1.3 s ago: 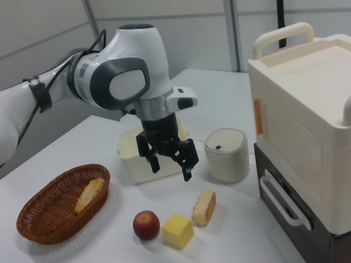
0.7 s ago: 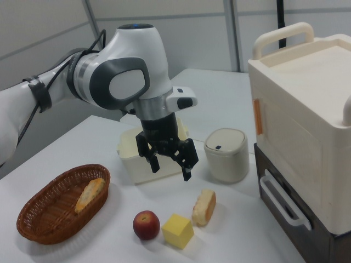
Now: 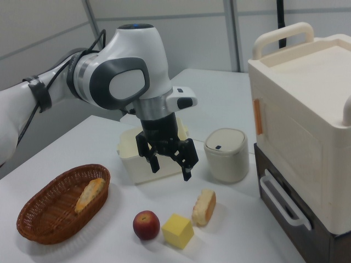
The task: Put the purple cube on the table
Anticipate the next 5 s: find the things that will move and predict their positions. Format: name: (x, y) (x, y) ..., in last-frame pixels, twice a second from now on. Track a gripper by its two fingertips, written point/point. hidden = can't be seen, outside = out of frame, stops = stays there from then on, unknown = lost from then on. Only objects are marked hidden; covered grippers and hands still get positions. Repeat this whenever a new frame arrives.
gripper: (187, 179)/(158, 172) (188, 177)/(158, 171) (189, 178)/(159, 173) (207, 204)/(176, 193) (237, 262)/(205, 241) outside outside outside outside outside (222, 254)/(202, 245)

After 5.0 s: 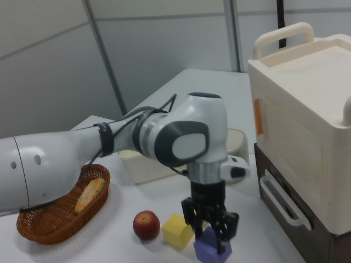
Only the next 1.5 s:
purple cube: (212, 248) (215, 253) (217, 258) (219, 262)
gripper: (221, 252)/(201, 243) (212, 229)/(186, 218) (202, 196)/(175, 184) (188, 180)/(163, 170)

